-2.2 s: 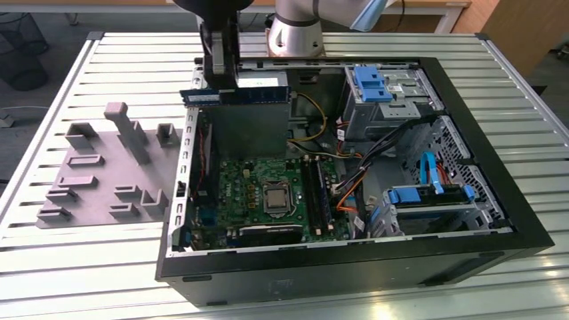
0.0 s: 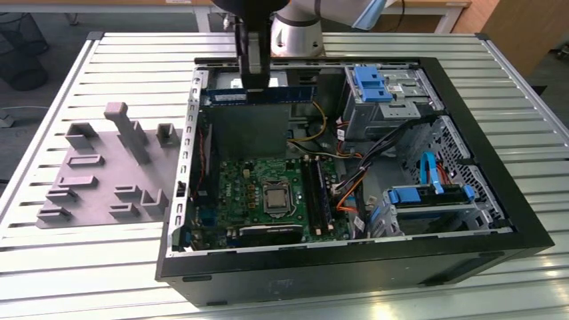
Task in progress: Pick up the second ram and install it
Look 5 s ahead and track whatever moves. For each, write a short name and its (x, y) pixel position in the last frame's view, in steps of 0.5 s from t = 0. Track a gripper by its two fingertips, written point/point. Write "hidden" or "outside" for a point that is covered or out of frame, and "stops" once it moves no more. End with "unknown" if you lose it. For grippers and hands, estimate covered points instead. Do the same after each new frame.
blue RAM stick: (259, 95) (268, 95) (277, 95) (286, 95) (293, 95) stops
gripper: (257, 109)/(257, 112) (275, 109)/(275, 112) (285, 109)/(286, 112) stops

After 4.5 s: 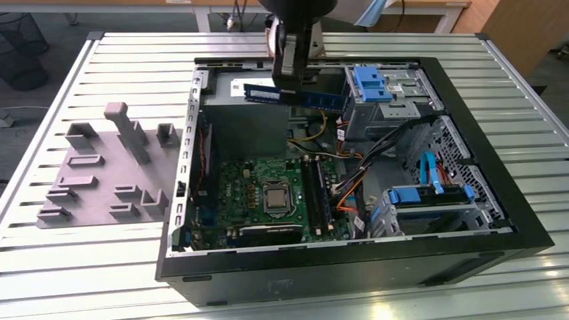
blue RAM stick: (294, 98) (295, 99) (296, 99) (296, 100) (296, 101) (297, 101) (297, 102) (297, 104) (297, 106) stops

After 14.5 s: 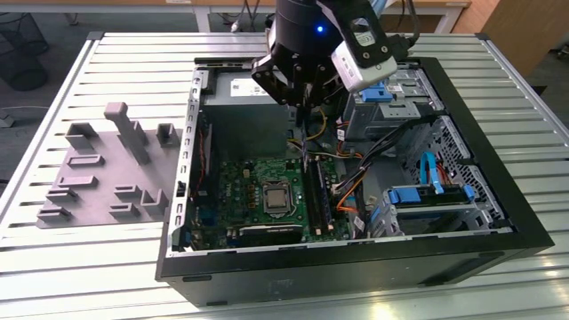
blue RAM stick: (303, 133) (303, 134) (303, 134) (303, 135) (304, 138) (306, 142) (306, 145) (307, 147) (308, 149) stops
gripper: (303, 132)/(300, 132) (303, 133)/(300, 133) (303, 133)/(300, 133) (303, 133)/(300, 133) (303, 135)/(300, 135) (306, 138)/(303, 138) (307, 141)/(304, 141) stops

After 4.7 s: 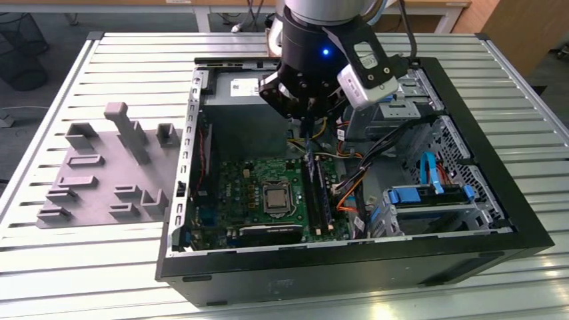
blue RAM stick: (308, 149) (309, 153) (310, 157) (310, 160) (311, 163) (313, 165) (315, 167) (314, 171) (314, 174) stops
gripper: (307, 142)/(304, 143) (310, 146)/(307, 146) (309, 150)/(307, 150) (309, 154)/(307, 154) (309, 155)/(307, 155) (310, 156)/(307, 156) (313, 160)/(311, 160) (313, 164)/(310, 164) stops

